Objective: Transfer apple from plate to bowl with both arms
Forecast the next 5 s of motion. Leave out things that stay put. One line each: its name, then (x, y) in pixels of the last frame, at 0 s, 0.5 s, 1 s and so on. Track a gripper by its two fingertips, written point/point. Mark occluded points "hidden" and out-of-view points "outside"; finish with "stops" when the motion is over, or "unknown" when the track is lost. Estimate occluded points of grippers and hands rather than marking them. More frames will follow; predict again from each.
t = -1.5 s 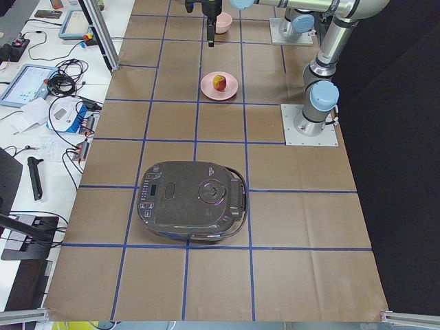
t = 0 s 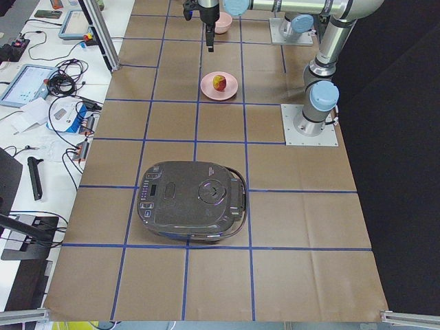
red-yellow apple: (219, 82) (219, 82) (219, 82) (219, 82) (219, 82) (217, 75) (214, 65) (214, 58) (215, 54) (215, 50) (217, 49)
pink bowl: (220, 23) (220, 23) (220, 23) (220, 22) (220, 21) (218, 29) (216, 40) (215, 46) (216, 48) stops
left gripper: (210, 52)/(210, 44) (212, 64)/(212, 56) (214, 77)/(214, 68) (216, 84)/(216, 75) (218, 87)/(218, 79) (217, 80)/(217, 72) (214, 71)/(214, 62) (213, 64)/(213, 55) (214, 59)/(214, 51) (215, 56)/(215, 47) (217, 55)/(217, 46)
right gripper: outside outside outside (220, 16)/(220, 11) (221, 15)/(221, 12) (219, 23)/(219, 20) (216, 33)/(216, 31) (214, 36)/(214, 32) (214, 30)/(214, 25) (213, 26)/(213, 20) outside

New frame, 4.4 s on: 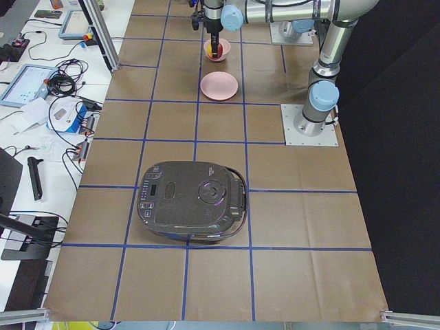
left gripper: (214, 56)/(214, 47) (216, 55)/(216, 46) (218, 54)/(218, 45) (218, 52)/(217, 44) (217, 50)/(215, 42) (218, 50)/(217, 42) (218, 46)/(217, 39) (217, 46)/(216, 39) (215, 47)/(215, 39) (212, 47)/(212, 39) (210, 47)/(210, 39)

